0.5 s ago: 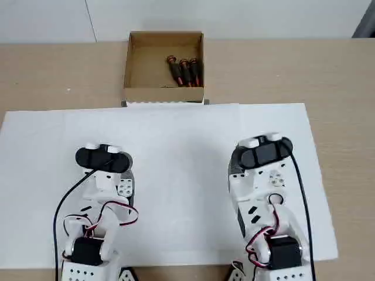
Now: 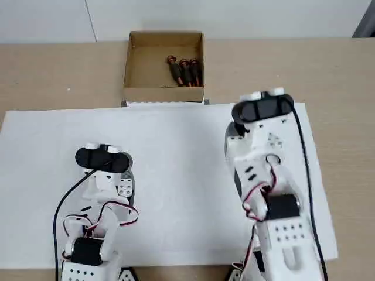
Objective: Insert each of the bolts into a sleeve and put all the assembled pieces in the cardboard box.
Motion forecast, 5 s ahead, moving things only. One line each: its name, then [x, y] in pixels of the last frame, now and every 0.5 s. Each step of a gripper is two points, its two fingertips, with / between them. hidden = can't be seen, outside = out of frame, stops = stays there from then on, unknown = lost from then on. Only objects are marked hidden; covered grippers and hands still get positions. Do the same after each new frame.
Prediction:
copper bolt in black sleeve: hidden hidden [224, 84] [207, 64] [193, 55] hidden hidden hidden [171, 77] stops
right gripper: [231, 125]/[244, 122] [224, 104]/[237, 101] [216, 83]/[230, 80] [199, 65]/[213, 63] [187, 56]/[199, 53] [169, 61]/[181, 56] [166, 61]/[179, 54] [166, 58]/[181, 50] [166, 55]/[183, 46] [219, 55]/[236, 49] [270, 71]/[285, 68]

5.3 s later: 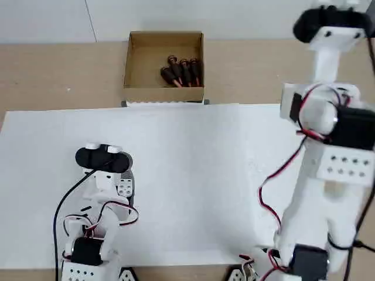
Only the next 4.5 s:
right gripper: [299, 94]/[313, 95] [288, 139]/[301, 140] [271, 167]/[281, 167] [260, 161]/[267, 161] [256, 160]/[262, 160] stops

